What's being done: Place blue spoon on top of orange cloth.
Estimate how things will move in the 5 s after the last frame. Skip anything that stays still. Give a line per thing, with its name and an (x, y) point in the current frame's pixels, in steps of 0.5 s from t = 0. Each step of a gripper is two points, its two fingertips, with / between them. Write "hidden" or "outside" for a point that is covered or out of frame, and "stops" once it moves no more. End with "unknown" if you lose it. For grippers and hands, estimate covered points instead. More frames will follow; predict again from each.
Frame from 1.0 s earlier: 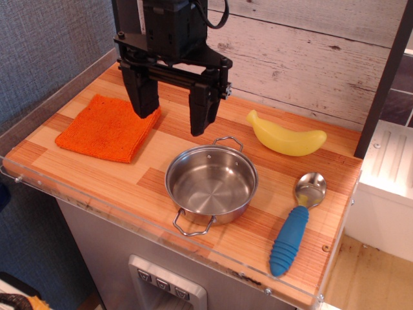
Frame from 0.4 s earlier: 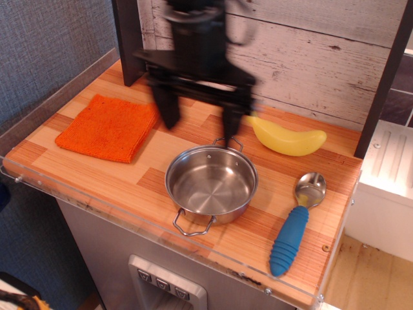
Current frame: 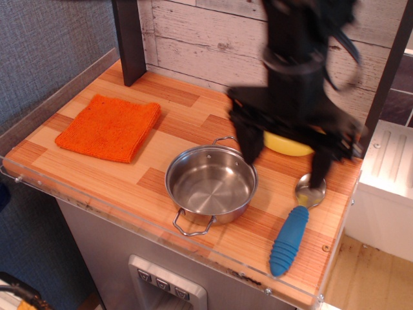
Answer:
blue-handled spoon: (297, 224) (297, 224) (297, 224) (306, 212) (315, 200) (217, 151) (127, 110) (90, 100) (108, 108) (112, 119) (116, 130)
black robot gripper: (250, 161)/(315, 186) (264, 209)/(324, 233) (260, 236)/(315, 260) (275, 226)/(318, 244) (290, 216)/(322, 228) (193, 166)/(220, 175) (105, 122)/(128, 129) (68, 111)/(90, 117) (88, 119)/(108, 126) (91, 117)/(121, 127) (94, 114)/(134, 127)

